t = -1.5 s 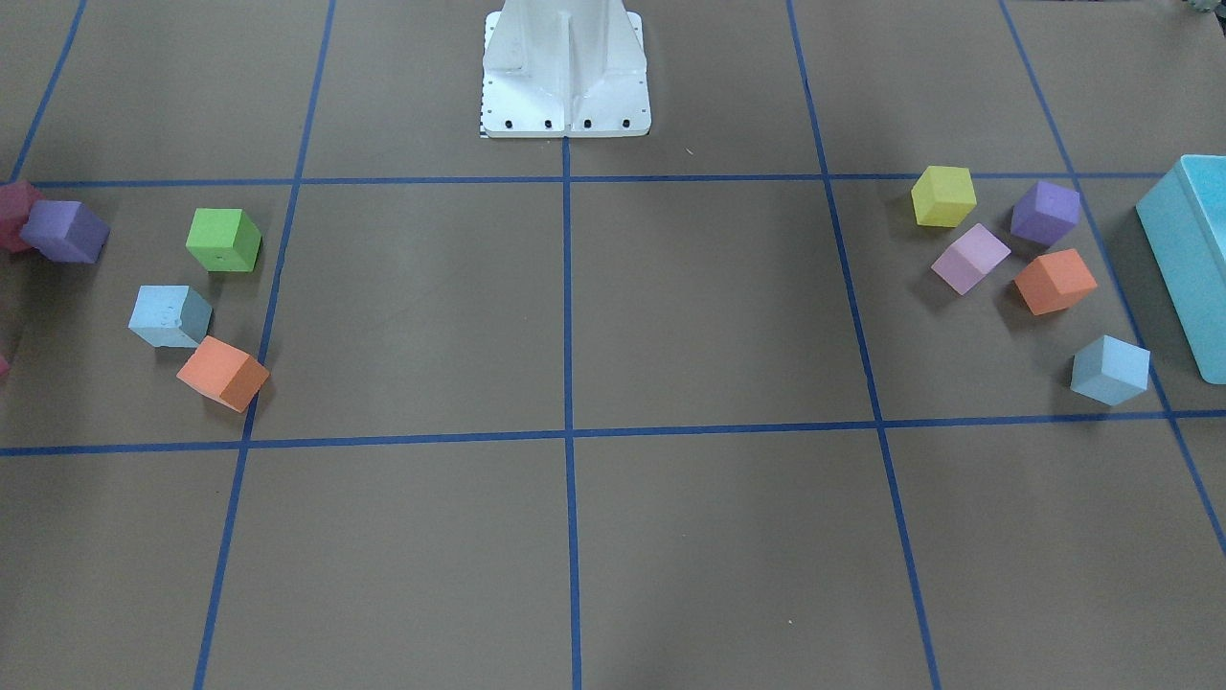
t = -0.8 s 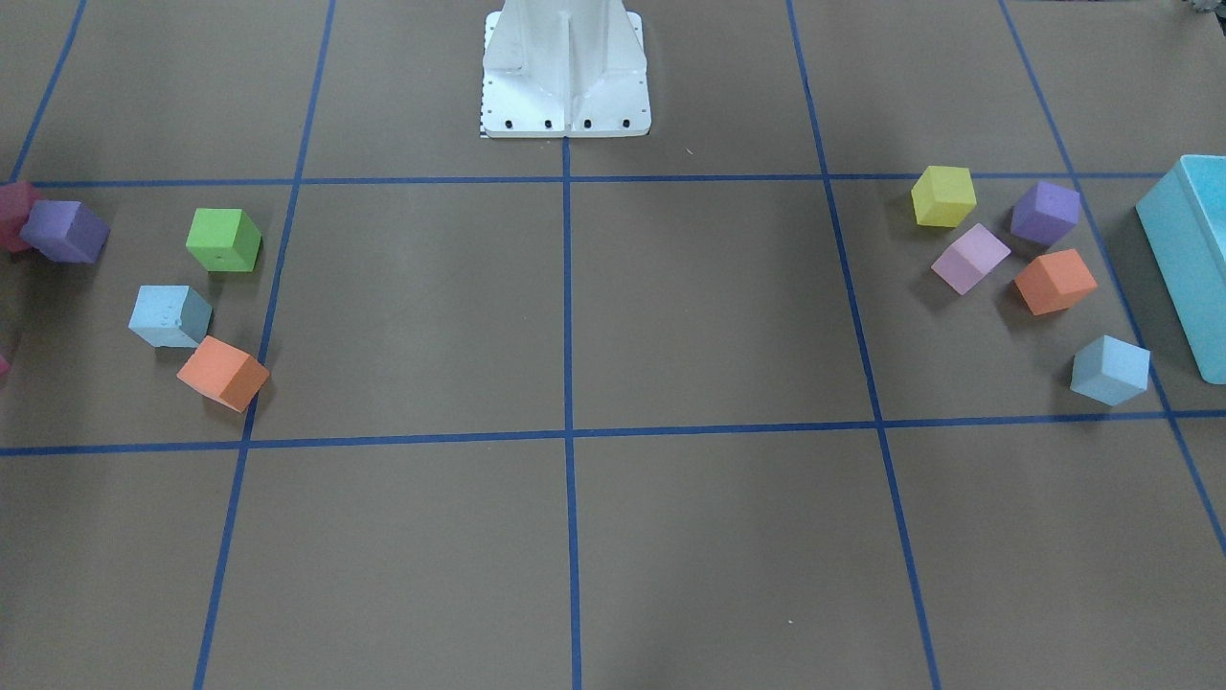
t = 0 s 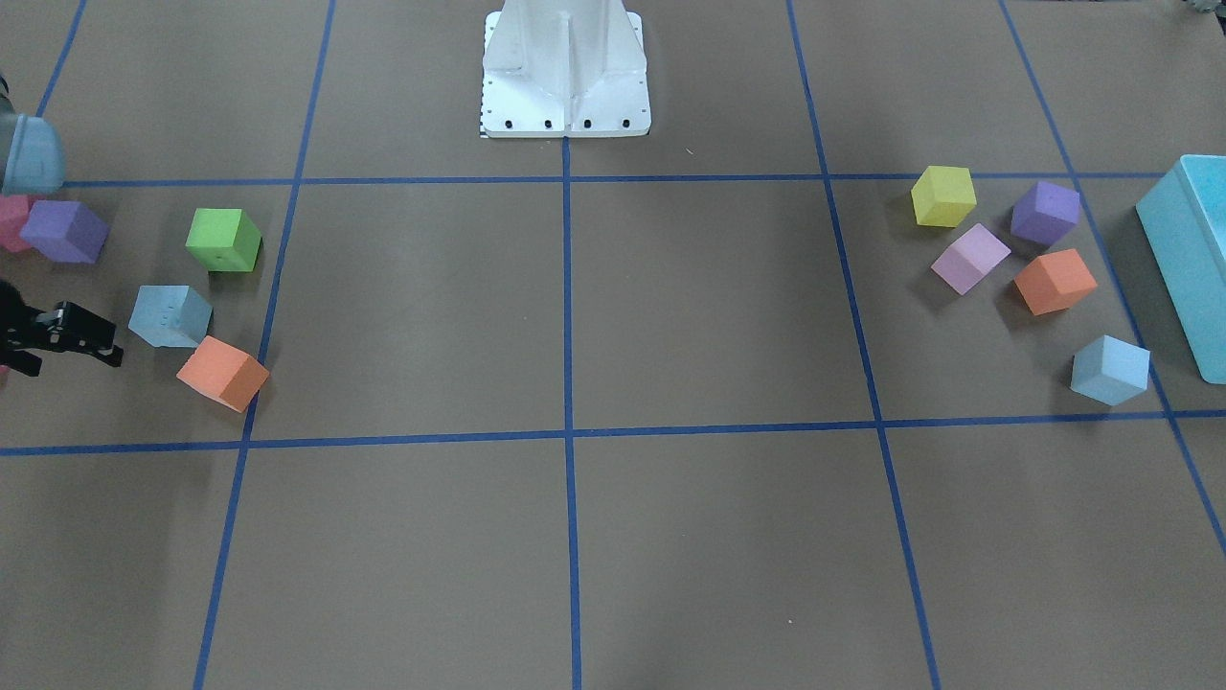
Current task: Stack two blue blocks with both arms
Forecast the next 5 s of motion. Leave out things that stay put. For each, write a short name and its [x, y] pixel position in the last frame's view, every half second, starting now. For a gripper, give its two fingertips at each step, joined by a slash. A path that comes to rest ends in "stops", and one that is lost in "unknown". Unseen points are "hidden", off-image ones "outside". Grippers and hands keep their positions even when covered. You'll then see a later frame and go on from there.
light blue block: [171, 316] [171, 316] [171, 316] [171, 316] [171, 316] [171, 316] [176, 317] [217, 313] [304, 301] [391, 289] [466, 286]
robot's left gripper: outside outside outside outside outside outside outside outside outside outside/[1159, 361] outside/[1151, 377]
robot's right gripper: [115, 361]/[39, 370] [184, 316]/[113, 323] [191, 305]/[119, 310] [196, 308]/[125, 314] [201, 311]/[130, 316] [200, 312]/[146, 317] [202, 311]/[159, 316] [218, 300]/[172, 303] [297, 273]/[247, 273] [413, 272]/[364, 268] [498, 283]/[452, 278]

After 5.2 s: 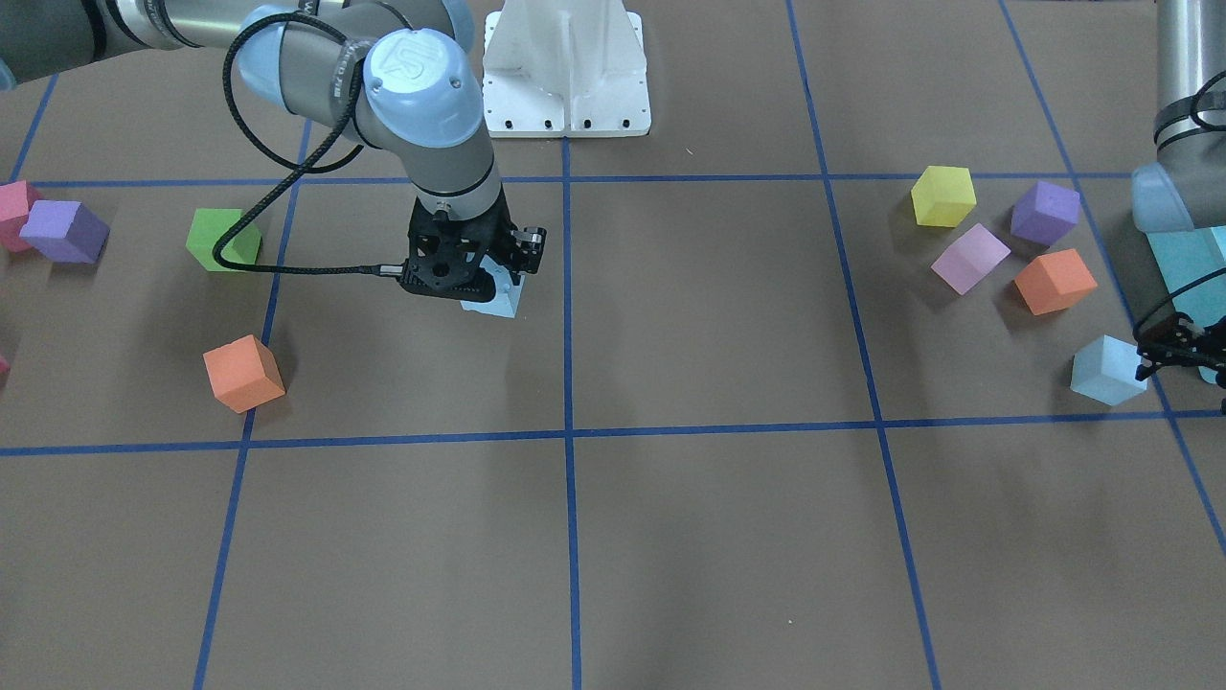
light blue block: [494, 286] [510, 295] [525, 304] [537, 311] [539, 313] stops
light blue block: [1111, 370] [1111, 370] [1111, 370] [1111, 370] [1111, 370] [1111, 370] [1111, 370] [1111, 370] [1104, 368] [1073, 367] [1023, 369]
robot's left gripper: outside/[1150, 378] [1205, 413]/[1129, 380] [1185, 402]/[1114, 373] [1181, 398]/[1112, 370] [1162, 393]/[1095, 367] [1152, 385]/[1087, 360] [1145, 382]/[1080, 358] [1142, 382]/[1078, 357] [1134, 382]/[1075, 359] [1115, 384]/[1073, 367] [1073, 395]/[1031, 380]
robot's right gripper: [517, 280]/[472, 275] [543, 290]/[501, 285] [549, 294]/[507, 290] [559, 309]/[518, 305] [559, 313]/[518, 310] [560, 313]/[519, 310] [566, 314]/[524, 312] [588, 311]/[523, 309] [575, 316]/[503, 315] [442, 327]/[362, 330] [227, 353]/[138, 364]

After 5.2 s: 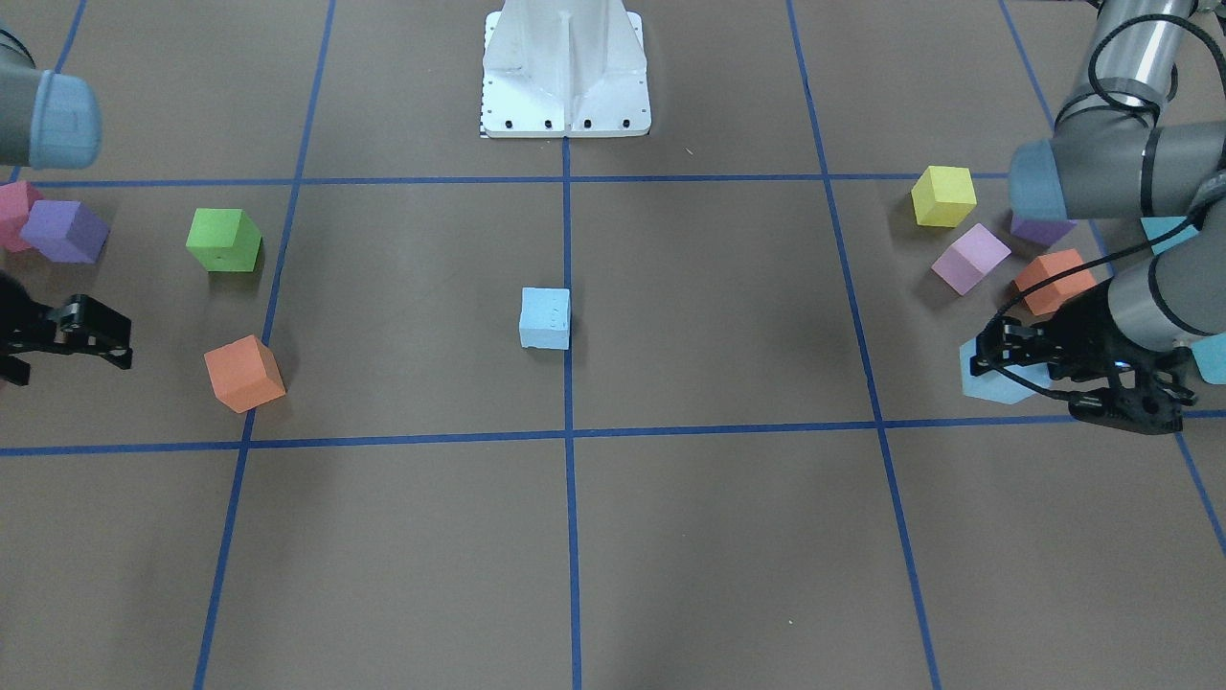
light blue block: [1002, 370] [763, 305] [630, 281] [566, 279] [553, 291] [544, 299] stops
robot's left gripper: [1027, 380]/[982, 369] [782, 305]/[737, 304] [636, 269]/[592, 271] [579, 277]/[535, 281] [569, 296]/[526, 299] [575, 298]/[528, 302] [583, 292]/[514, 296] [634, 300]/[557, 297] [910, 308]/[824, 293] [1224, 287]/[1135, 267] outside/[1219, 234]
robot's right gripper: [132, 361]/[38, 376] outside outside outside outside outside outside outside outside outside outside

